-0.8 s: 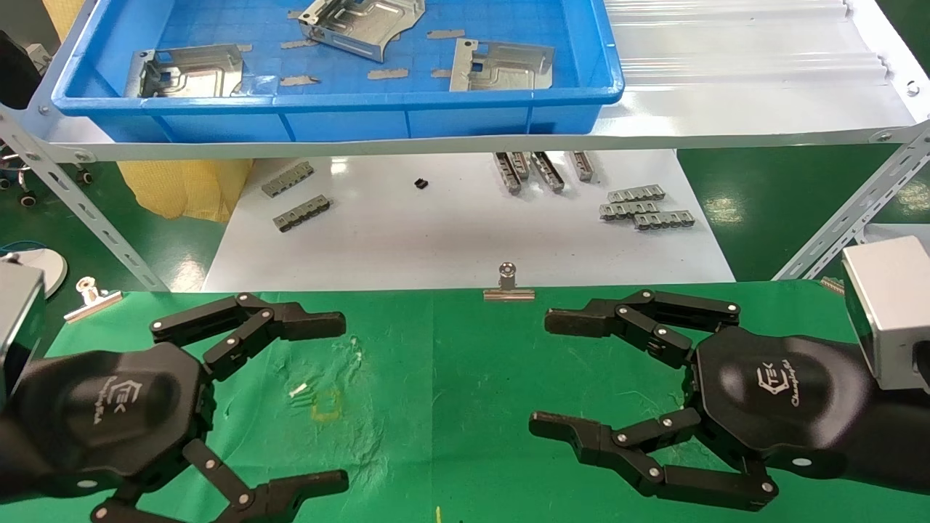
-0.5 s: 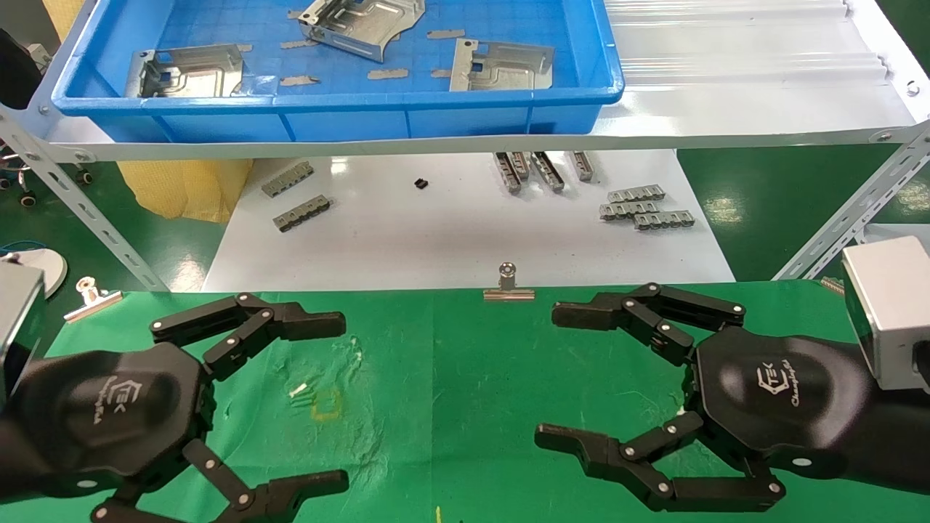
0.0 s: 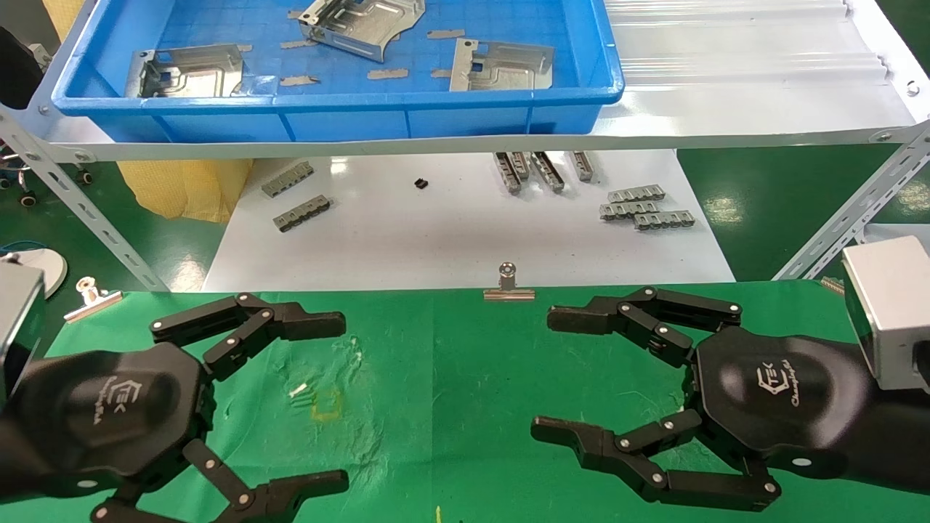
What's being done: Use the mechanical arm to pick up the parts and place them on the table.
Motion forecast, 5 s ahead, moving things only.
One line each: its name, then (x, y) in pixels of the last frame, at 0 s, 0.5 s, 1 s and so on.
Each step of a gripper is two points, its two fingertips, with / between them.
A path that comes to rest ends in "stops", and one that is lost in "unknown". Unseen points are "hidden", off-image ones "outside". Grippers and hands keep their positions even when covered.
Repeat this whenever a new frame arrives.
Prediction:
stamped metal plate: (363, 22) (363, 22) (363, 22) (363, 22) (363, 22) (363, 22) (363, 22) (368, 22) (366, 0) (398, 70) (358, 287)
robot's left gripper: (343, 461)/(340, 331) (344, 461)/(340, 331) (345, 430)/(338, 307) (367, 84)/(324, 19) outside outside outside outside outside (375, 18)/(370, 5) (351, 287)/(351, 275)
robot's right gripper: (542, 430)/(549, 319) (533, 404)/(538, 337) (529, 378)/(531, 359) (529, 372)/(530, 365) (529, 372)/(530, 365) (530, 385)/(532, 353) (537, 417)/(543, 328) (550, 443)/(557, 311) (555, 450)/(561, 307) stops

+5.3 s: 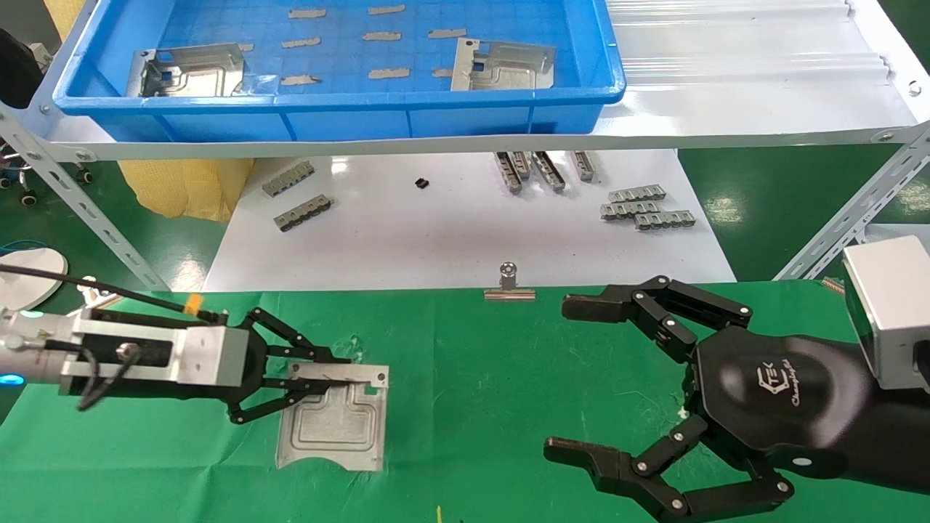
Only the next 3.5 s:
stamped metal plate: (334, 417) (328, 408) (323, 400) stops
robot's left gripper: (344, 358)/(344, 348) (334, 360)/(334, 349) (329, 367)/(329, 340) (326, 379)/(323, 325) (336, 372)/(326, 301) (343, 366)/(329, 287) (345, 383)/(332, 290) (344, 451)/(339, 326)

